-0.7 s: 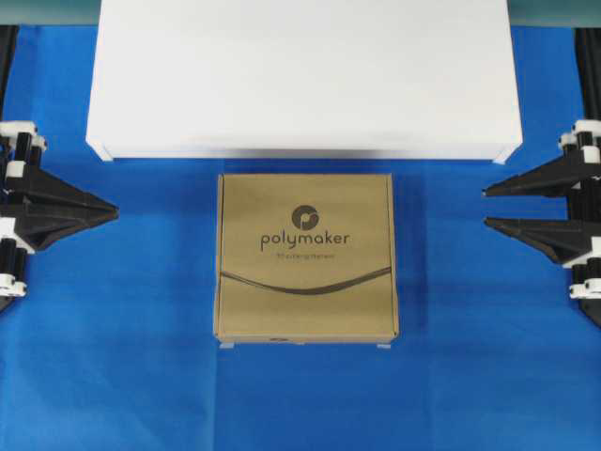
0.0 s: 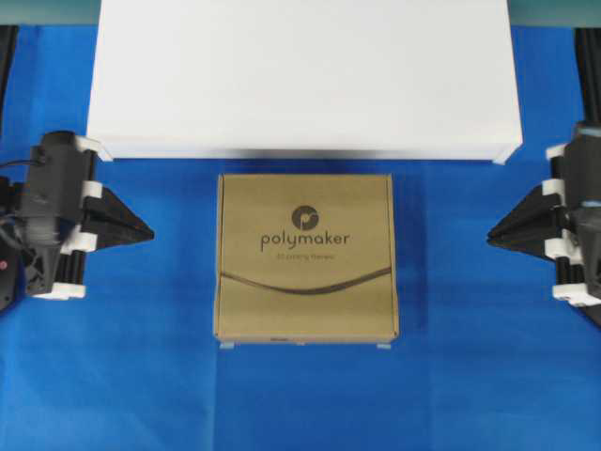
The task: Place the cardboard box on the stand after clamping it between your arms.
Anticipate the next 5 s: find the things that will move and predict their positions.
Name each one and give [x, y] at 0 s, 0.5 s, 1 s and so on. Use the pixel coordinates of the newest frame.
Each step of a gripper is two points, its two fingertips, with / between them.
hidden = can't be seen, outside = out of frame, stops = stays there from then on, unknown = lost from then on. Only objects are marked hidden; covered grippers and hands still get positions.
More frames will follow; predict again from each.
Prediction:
brown cardboard box: [306, 257] [306, 257] [306, 257] [306, 257] [306, 257] [307, 255] [309, 248] [315, 219] [314, 205] [309, 169] [306, 130]
robot's left gripper: [156, 228]/[155, 235] [170, 235]/[169, 242] [176, 214]/[170, 276] [206, 225]/[200, 285] [230, 226]/[226, 285] [232, 226]/[227, 284] [239, 214]/[236, 276] [237, 172]/[234, 245] [239, 160]/[238, 230] [236, 125]/[236, 192] [232, 92]/[235, 155]
robot's right gripper: [485, 235]/[485, 235] [478, 261]/[479, 239] [467, 283]/[471, 224] [423, 271]/[431, 216] [381, 271]/[387, 216] [374, 272]/[378, 216] [380, 263]/[383, 205] [402, 239]/[405, 173] [399, 224]/[402, 159] [390, 188]/[394, 125] [384, 148]/[389, 86]

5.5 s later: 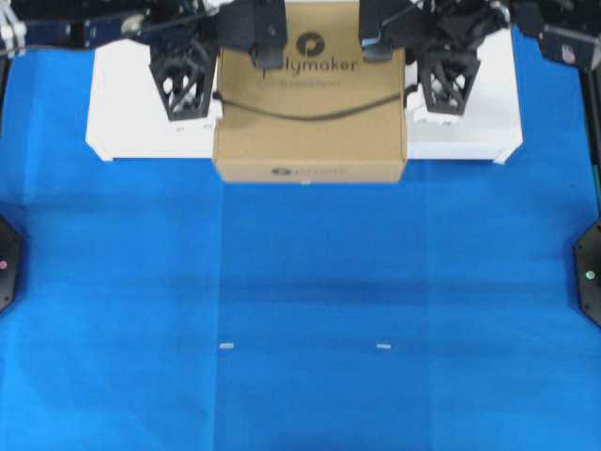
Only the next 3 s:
brown cardboard box: [311, 92] [313, 58] [313, 56] [316, 53] [316, 56] stops
robot's left gripper: [240, 48]/[245, 111] [243, 5]/[253, 66] [244, 8]/[254, 68] [244, 2]/[256, 61] [229, 3]/[242, 62] outside/[219, 59] [167, 20]/[182, 90]
robot's right gripper: [384, 109]/[389, 50] [384, 77]/[390, 21] [382, 77]/[387, 22] [386, 73]/[389, 20] [396, 65]/[403, 10] [425, 70]/[433, 16] [462, 80]/[474, 17]

